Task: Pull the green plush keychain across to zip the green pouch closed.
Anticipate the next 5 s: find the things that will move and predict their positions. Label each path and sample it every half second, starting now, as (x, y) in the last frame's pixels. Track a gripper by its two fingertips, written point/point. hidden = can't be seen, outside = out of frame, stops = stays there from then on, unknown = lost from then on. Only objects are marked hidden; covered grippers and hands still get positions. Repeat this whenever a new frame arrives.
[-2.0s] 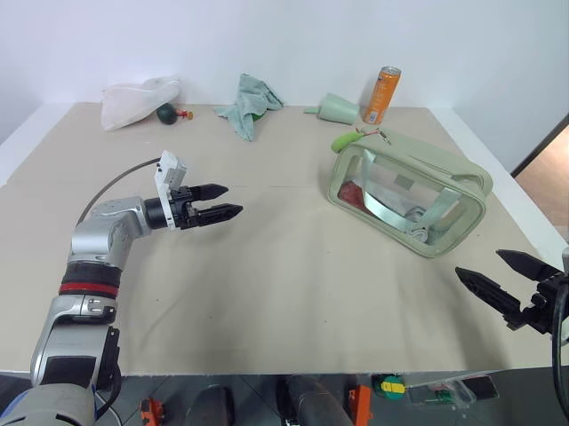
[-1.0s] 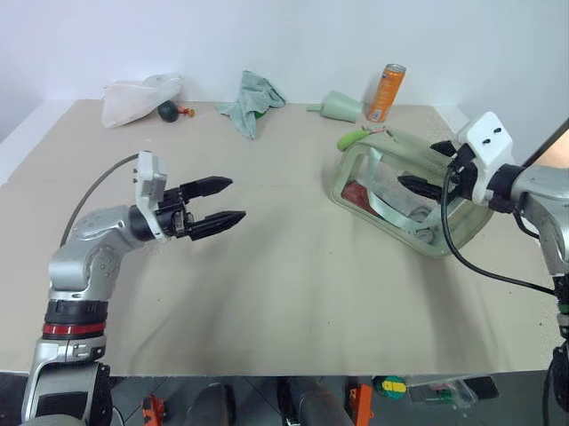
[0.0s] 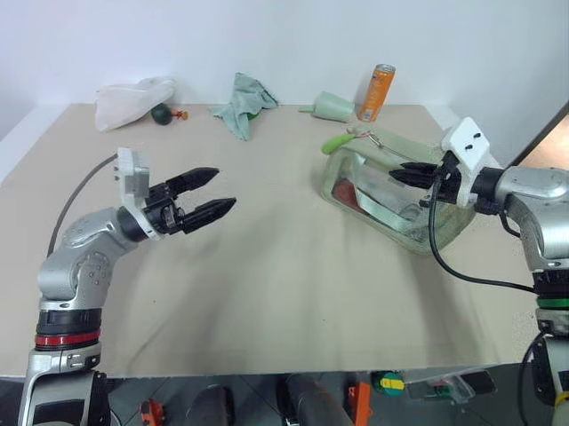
green pouch with clear window: (403, 190) (324, 238) (298, 188) (279, 221) (276, 227) stops
green plush keychain: (339, 142) (240, 182) (211, 149) (196, 213) (193, 224) (192, 221) (191, 219) (191, 218) (191, 218) (193, 210) (215, 202)
left gripper: (220, 170)/(236, 200) (168, 147)/(186, 162) (166, 145)/(182, 161) (170, 152)/(183, 172) (177, 167)/(185, 199) (178, 174)/(184, 210) (179, 181)/(183, 222) (174, 208)/(184, 247) (188, 205)/(200, 242) (196, 210)/(201, 217) (216, 196)/(223, 215)
right gripper: (400, 164)/(389, 173) (340, 185)/(328, 200) (306, 151)/(297, 164) (275, 206)/(272, 231) (289, 208)/(285, 246) (318, 205)/(312, 241) (346, 203)/(339, 236) (350, 216)/(340, 227) (349, 216)/(338, 227) (351, 218)/(340, 229) (352, 219)/(340, 230)

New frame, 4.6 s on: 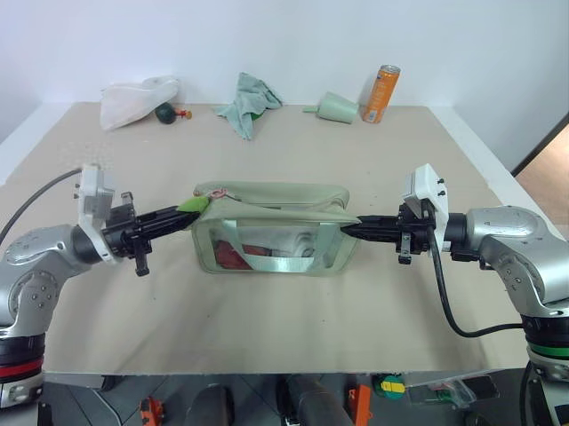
green pouch with clear window: (276, 227) (276, 227) (276, 227) (275, 227) (274, 228) (277, 232) (281, 232) (287, 231) (292, 231) (295, 231) (297, 231)
green plush keychain: (193, 207) (221, 201) (249, 195) (254, 194) (253, 196) (256, 202) (259, 201) (264, 201) (268, 201) (270, 198) (270, 190)
left gripper: (194, 207)/(200, 214) (222, 193)/(229, 216) (250, 180)/(257, 217) (231, 189)/(239, 226) (205, 218)/(217, 245) (215, 228)/(220, 234) (220, 226)/(225, 231) (224, 226)/(230, 230) (229, 226)/(235, 230) (232, 226)/(238, 230) (234, 226)/(239, 230)
right gripper: (351, 218)/(340, 229) (352, 220)/(340, 230) (352, 221)/(340, 231) (351, 220)/(339, 230) (350, 219)/(338, 230) (352, 218)/(341, 231) (346, 206)/(337, 231) (316, 196)/(310, 230) (286, 185)/(284, 228) (269, 182)/(266, 220) (277, 191)/(268, 207)

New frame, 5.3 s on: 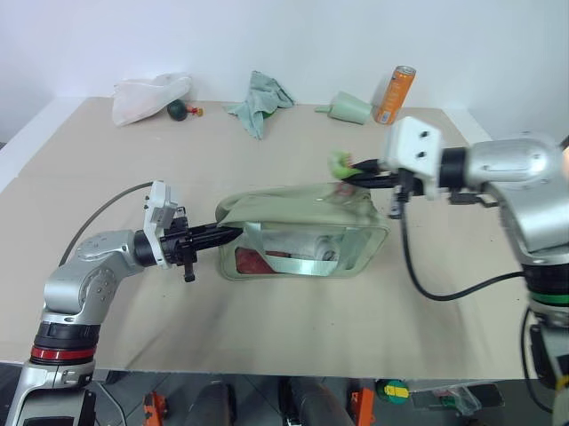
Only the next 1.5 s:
green plush keychain: (343, 166) (421, 210) (384, 251) (377, 257)
left gripper: (238, 227)/(244, 231) (246, 228)/(252, 232) (239, 224)/(244, 227) (232, 207)/(242, 226)
right gripper: (349, 166)/(340, 179) (421, 209)/(415, 217) (380, 217)/(373, 248) (417, 192)/(397, 227)

